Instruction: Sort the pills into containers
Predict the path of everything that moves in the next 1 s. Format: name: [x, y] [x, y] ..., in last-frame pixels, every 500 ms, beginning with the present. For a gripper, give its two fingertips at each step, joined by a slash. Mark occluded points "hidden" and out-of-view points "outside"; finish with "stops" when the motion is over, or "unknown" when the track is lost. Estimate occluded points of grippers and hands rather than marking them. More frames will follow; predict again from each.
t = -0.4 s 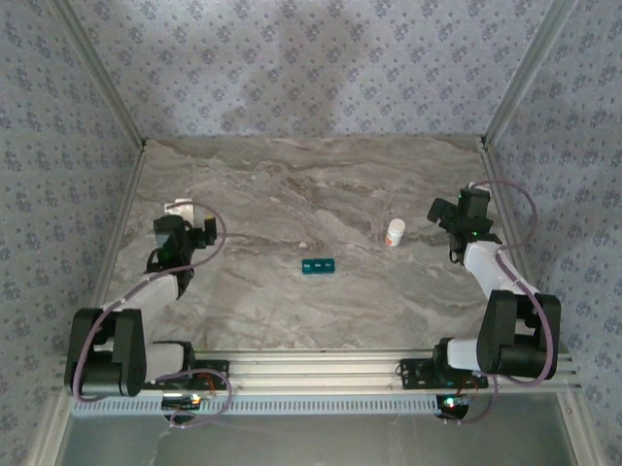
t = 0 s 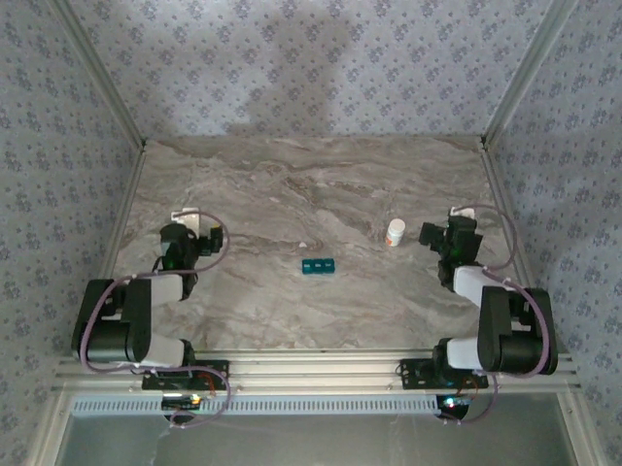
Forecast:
robot's right gripper: [432, 226]/[465, 234] [417, 224]/[450, 227] [415, 221]/[448, 224]

